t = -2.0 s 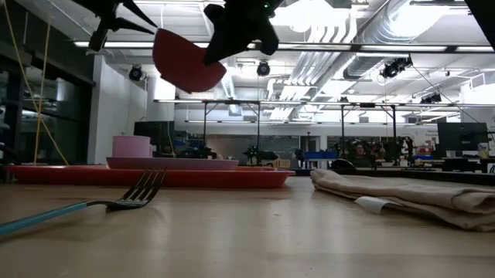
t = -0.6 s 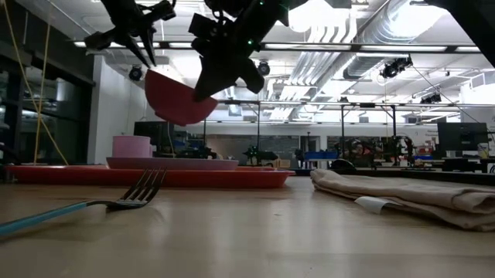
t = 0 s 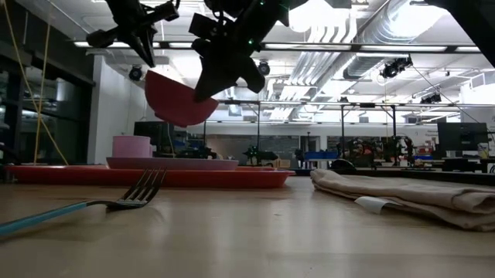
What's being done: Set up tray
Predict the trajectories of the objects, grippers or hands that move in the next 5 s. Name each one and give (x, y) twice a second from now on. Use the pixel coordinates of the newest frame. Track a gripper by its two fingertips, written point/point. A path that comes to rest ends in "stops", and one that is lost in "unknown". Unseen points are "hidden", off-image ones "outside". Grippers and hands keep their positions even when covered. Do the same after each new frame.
red bowl: (179, 100) (177, 98) (177, 99) (177, 101) (177, 101) (176, 98) (174, 96) (172, 95) (170, 95) (169, 97) (167, 102)
robot's left gripper: (149, 61)/(153, 60) (151, 61)/(161, 56) (146, 65)/(166, 55) (150, 75)/(168, 68) (145, 76)/(160, 71) (140, 78)/(154, 74) (142, 86)/(155, 84) (140, 87)/(142, 87) (138, 87)/(138, 87) (139, 91)/(139, 91) (136, 96)/(136, 96)
robot's right gripper: (195, 99)/(195, 99) (193, 97)/(193, 97) (193, 97)/(193, 97) (193, 97)/(193, 97) (192, 96)/(192, 96) (192, 96)/(192, 96) (191, 95)/(191, 95) (188, 90)/(188, 90) (186, 90)/(186, 89) (198, 97)/(193, 89) (216, 78)/(210, 70)

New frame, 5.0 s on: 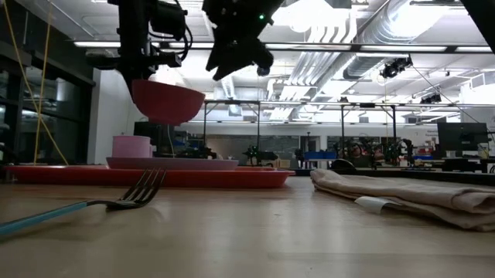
red bowl: (167, 102) (174, 117) (177, 130) (179, 132) (176, 141) (177, 142) (180, 142) (179, 142) (174, 146) stops
robot's left gripper: (136, 96)/(136, 96) (144, 110)/(144, 110) (146, 124)/(147, 124) (148, 128)/(149, 128) (145, 138)/(145, 138) (146, 139)/(146, 139) (150, 139)/(150, 139) (148, 139)/(148, 139) (138, 147)/(140, 146) stops
robot's right gripper: (216, 78)/(210, 70) (251, 96)/(245, 90) (266, 95)/(263, 93) (274, 70)/(273, 70) (279, 35)/(278, 38) (286, 21)/(285, 24) (316, 17)/(315, 20) (321, 30)/(321, 33) stops

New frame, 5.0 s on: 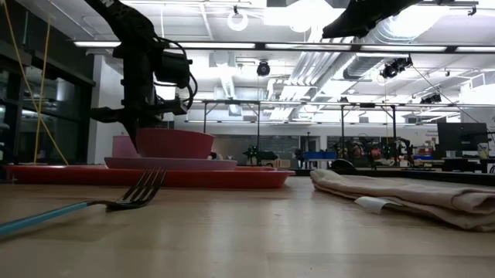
robot's left gripper: (139, 147)/(144, 147) (136, 148)/(142, 147) (134, 148)/(144, 147) (138, 136)/(149, 134) (130, 110)/(140, 108) (135, 67)/(144, 61) (139, 40)/(148, 30) (133, 40)/(141, 30) (112, 70)/(120, 62) (106, 76)/(112, 68) (99, 99)/(106, 90)
robot's right gripper: (321, 31)/(321, 34) (321, 31)/(322, 34) (321, 31)/(322, 35) (321, 32)/(322, 35) (321, 32)/(322, 35) (322, 36)/(324, 39) (328, 47)/(329, 50) (356, 38)/(356, 42) (376, 41)/(375, 47) (380, 51)/(379, 57) (376, 79)/(374, 86)

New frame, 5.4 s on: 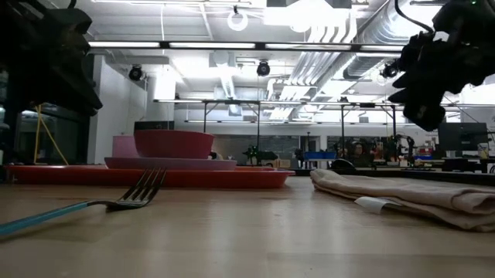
beige cloth napkin: (414, 198) (414, 198) (414, 198) (412, 198) (401, 200) (397, 200) (391, 201) (392, 200) (392, 189) (382, 175) (381, 173)
robot's left gripper: (95, 106)/(101, 97) (89, 110)/(95, 102) (85, 114)/(91, 107) (84, 115)/(90, 108) (77, 120)/(83, 112) (76, 120)/(82, 113) (71, 123)/(77, 116) stops
robot's right gripper: (393, 87)/(391, 96) (426, 104)/(426, 122) (437, 134)/(443, 155) (430, 172)/(440, 191) (400, 197)/(411, 210) (400, 206)/(404, 210) (396, 220)/(399, 222) (396, 216)/(396, 216) (396, 176)/(396, 176) (346, 150)/(346, 150) (353, 150)/(353, 150)

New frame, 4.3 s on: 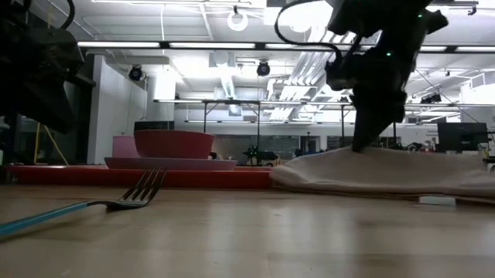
beige cloth napkin: (383, 175) (382, 173) (374, 168) (356, 156) (347, 162) (344, 168) (343, 174) stops
robot's right gripper: (356, 152)/(356, 152) (347, 150)/(347, 150) (348, 130)/(348, 130) (328, 122)/(328, 122) (322, 114)/(322, 114) (316, 106)/(316, 106) (320, 116)/(318, 120) (317, 153)/(309, 158) (313, 166)/(305, 171) (310, 166)/(302, 173) (311, 170)/(302, 178)

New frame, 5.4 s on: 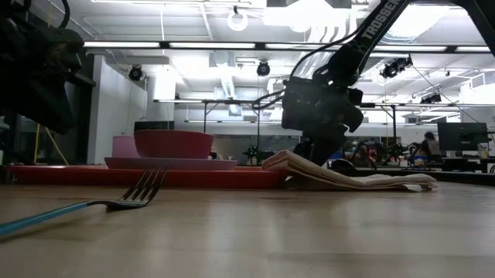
beige cloth napkin: (343, 175) (341, 175) (340, 175) (325, 171) (298, 163) (289, 160) (286, 159) (288, 158) (288, 150) (274, 149) (261, 136)
robot's right gripper: (310, 177)/(301, 185) (306, 183)/(304, 185) (305, 185)/(305, 185) (294, 153)/(294, 153) (269, 143)/(269, 143) (268, 143)/(268, 143) (270, 142)/(270, 142) (269, 140)/(269, 140) (272, 125)/(272, 125) (255, 126)/(255, 126) (244, 96)/(244, 96)

